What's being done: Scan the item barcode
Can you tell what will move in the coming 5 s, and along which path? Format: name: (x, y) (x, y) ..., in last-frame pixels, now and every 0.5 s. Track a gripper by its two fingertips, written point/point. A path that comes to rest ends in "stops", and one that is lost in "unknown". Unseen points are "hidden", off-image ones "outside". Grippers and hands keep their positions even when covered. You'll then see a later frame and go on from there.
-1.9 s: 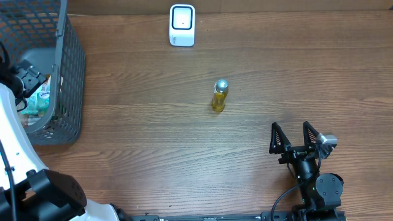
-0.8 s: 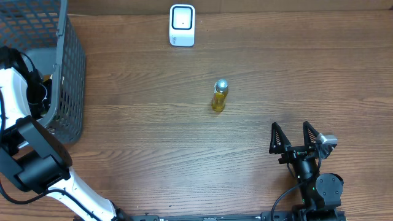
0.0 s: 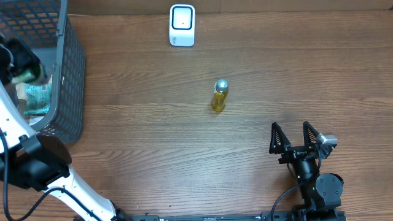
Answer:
green and white container with teal pack on top: (29, 74) (47, 41) (119, 40) (143, 65) (166, 90) (181, 104) (183, 104) stops
robot's left gripper: (20, 74)/(38, 60) (36, 40)/(53, 26) (112, 35)/(132, 29) (158, 73)/(179, 72) (171, 94)/(189, 93) (172, 97)/(190, 95) (173, 97)/(191, 95) (176, 98)/(194, 96) (179, 96)/(196, 94) (173, 101)/(199, 97) (171, 90)/(200, 85)

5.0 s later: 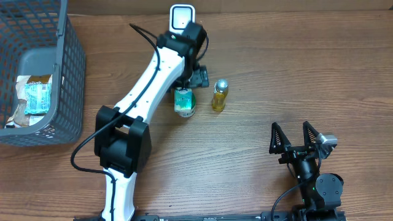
robot's left gripper: (171, 90)/(200, 85) (161, 76)/(191, 72) (143, 69)/(176, 64) (140, 68)/(174, 64) (137, 67)/(171, 63) (134, 66)/(168, 62) (126, 65)/(160, 60) stops

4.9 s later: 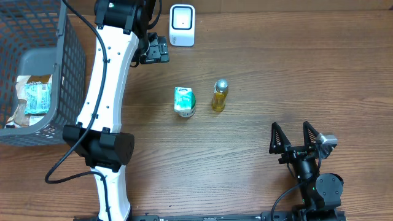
brown snack pouch with teal packet: (32, 103) (32, 103) (32, 103) (32, 103) (32, 103) (32, 103) (32, 103) (32, 103) (30, 91) (26, 70) (23, 50)
robot's left gripper: (126, 65)/(160, 60) (120, 64)/(153, 57) (117, 61)/(150, 54) (58, 39)/(95, 27) outside/(26, 14) (8, 93)/(41, 79) (27, 107)/(58, 99) (21, 111)/(52, 103) (17, 118)/(48, 108) (31, 115)/(41, 111) (10, 56)/(21, 52)

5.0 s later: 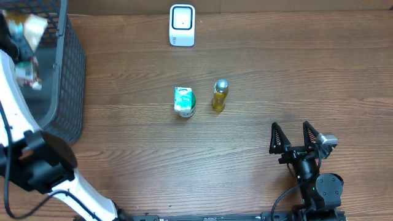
brown snack pouch with teal packet: (23, 50) (66, 54) (115, 72) (130, 102) (137, 117) stops
robot's left gripper: (10, 56)/(21, 52) (37, 42)/(51, 35) (108, 78)/(119, 74) (123, 108)/(134, 103) (129, 120)/(141, 114) (123, 125)/(149, 113) (107, 84)/(139, 75) (102, 74)/(135, 67) stops

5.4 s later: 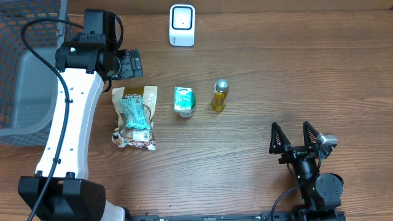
robot's right gripper: (275, 124)/(302, 123) (276, 124)/(303, 123) (276, 124)/(302, 123) (280, 126)/(308, 121) (294, 126)/(325, 118) (283, 98)/(314, 90) (273, 58)/(306, 52) (255, 65)/(282, 65) (241, 68)/(262, 73) stops

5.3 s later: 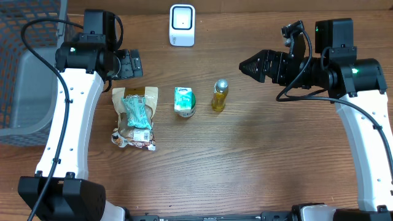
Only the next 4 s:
robot's right gripper: (242, 67)/(264, 72) (242, 67)/(264, 72) (243, 66)/(265, 71) (243, 65)/(265, 70) (242, 63)/(265, 67) (220, 70)/(248, 72) (213, 73)/(243, 76) (209, 78)/(238, 81) (209, 78)/(238, 81)

